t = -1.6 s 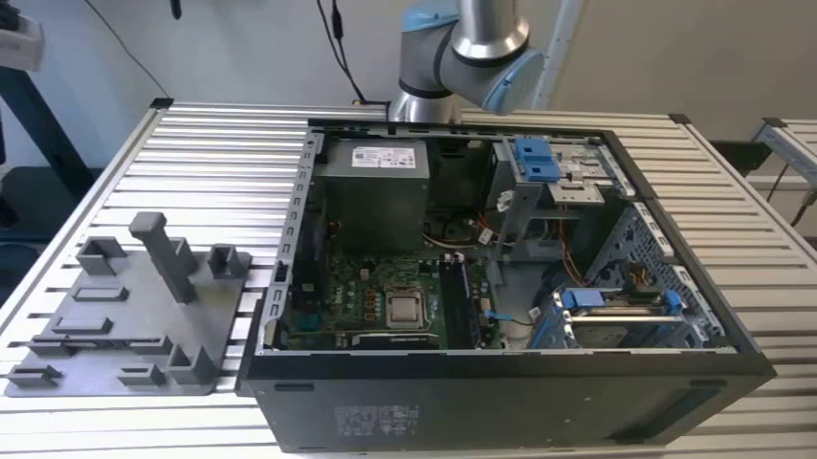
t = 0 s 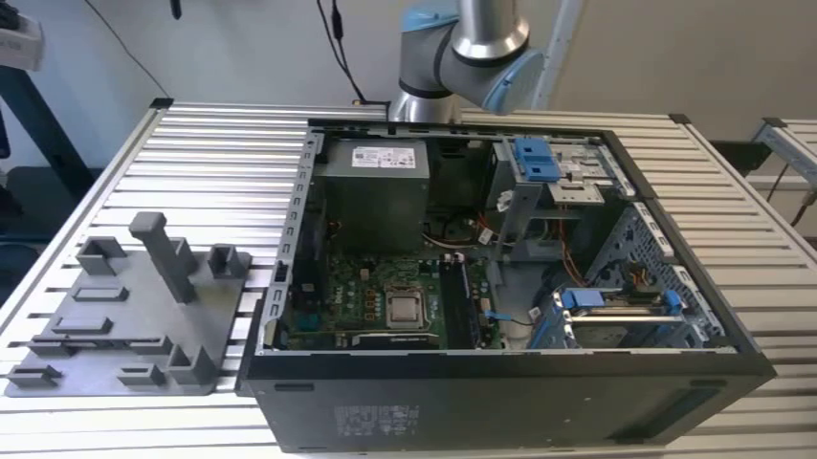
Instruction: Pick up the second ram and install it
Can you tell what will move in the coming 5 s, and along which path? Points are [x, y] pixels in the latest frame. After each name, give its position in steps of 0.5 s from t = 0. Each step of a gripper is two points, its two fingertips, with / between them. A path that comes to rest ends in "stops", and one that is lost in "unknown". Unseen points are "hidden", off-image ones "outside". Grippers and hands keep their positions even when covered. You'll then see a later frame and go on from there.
gripper: [4, 215]/outside [9, 207]/outside [11, 204]/outside [12, 207]/outside [17, 212]/outside [23, 219]/outside [28, 225]/[3, 259] [32, 230]/[7, 264] [34, 232]/[9, 266] stops

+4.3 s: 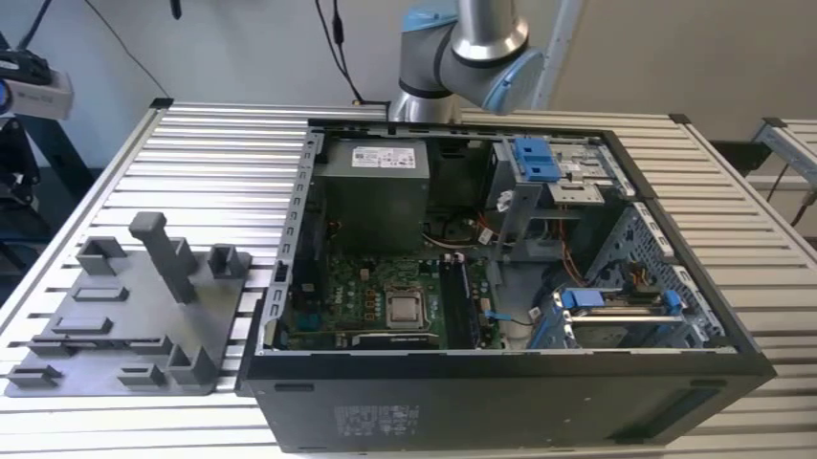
gripper: [36, 234]/[12, 268] [36, 235]/[13, 269] [38, 237]/[14, 270] [41, 241]/[18, 274] [46, 247]/[24, 280] [51, 253]/[30, 286] [56, 258]/[35, 292] [62, 264]/[42, 297] [70, 270]/[50, 303] [75, 275]/[56, 308] [79, 280]/[60, 312]

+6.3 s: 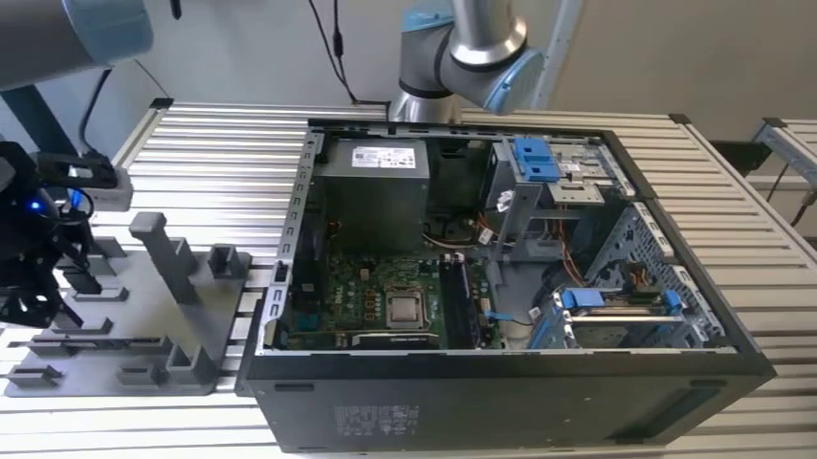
gripper: [88, 292]/[71, 324] [92, 298]/[75, 330] [95, 303]/[78, 335] [97, 308]/[81, 340] [100, 313]/[84, 345] [103, 319]/[88, 350] [104, 323]/[89, 355] [105, 327]/[90, 359] stops

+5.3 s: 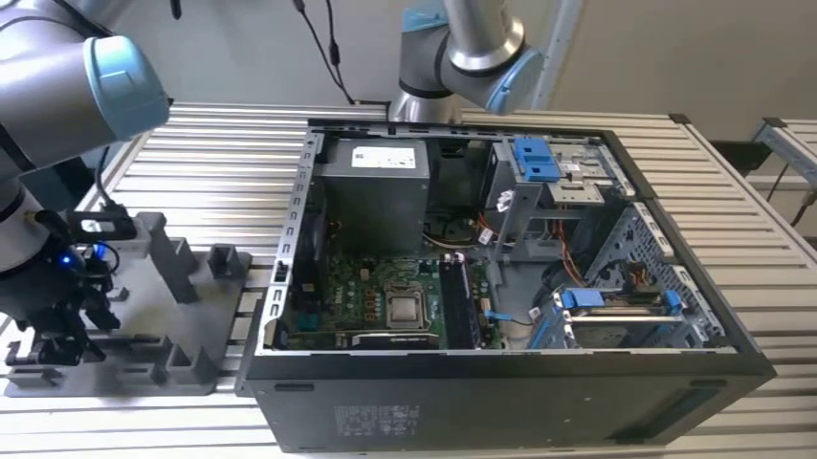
gripper: [108, 328]/[94, 359] [108, 328]/[94, 359] [107, 329]/[95, 358] [107, 332]/[96, 355] [106, 331]/[96, 355] [102, 331]/[91, 355] [99, 331]/[88, 355] [97, 335]/[90, 351] [97, 336]/[91, 350] stops

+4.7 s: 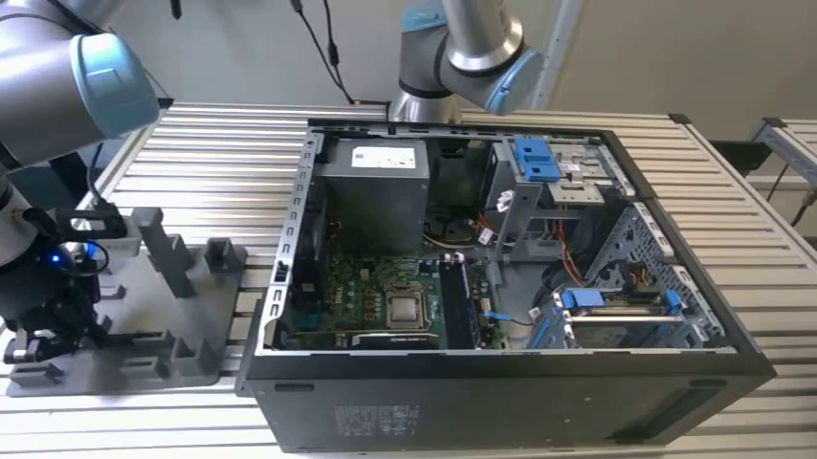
RAM stick: [102, 340] [102, 340] [101, 339] [100, 337] [98, 334] [96, 332] [93, 329] [89, 325] [86, 321] stops
gripper: [95, 340]/[93, 346] [95, 341]/[93, 345] [95, 341]/[93, 345] [94, 340]/[92, 344] [89, 335]/[88, 339] [87, 333]/[86, 337] [84, 330]/[83, 333] [79, 324]/[77, 328] [76, 321]/[74, 324] stops

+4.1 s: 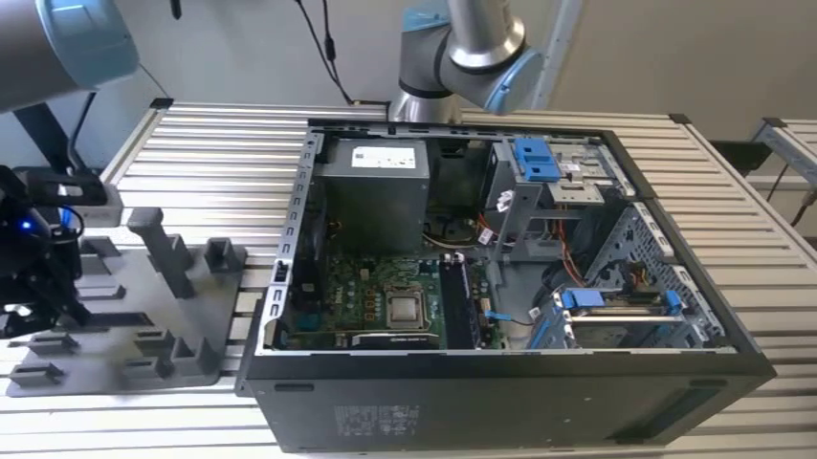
RAM stick: [86, 320] [84, 318] [82, 315] [81, 313] [79, 311] [76, 308] [74, 306] [72, 303] [69, 300] [67, 298] [63, 294]
gripper: [76, 321]/[74, 324] [75, 319]/[73, 322] [74, 315]/[73, 318] [72, 312]/[71, 316] [71, 311]/[69, 314] [69, 308]/[67, 312] [66, 306]/[64, 309] [63, 302]/[61, 306] [60, 299]/[58, 303] [58, 297]/[56, 301] [56, 294]/[53, 298]

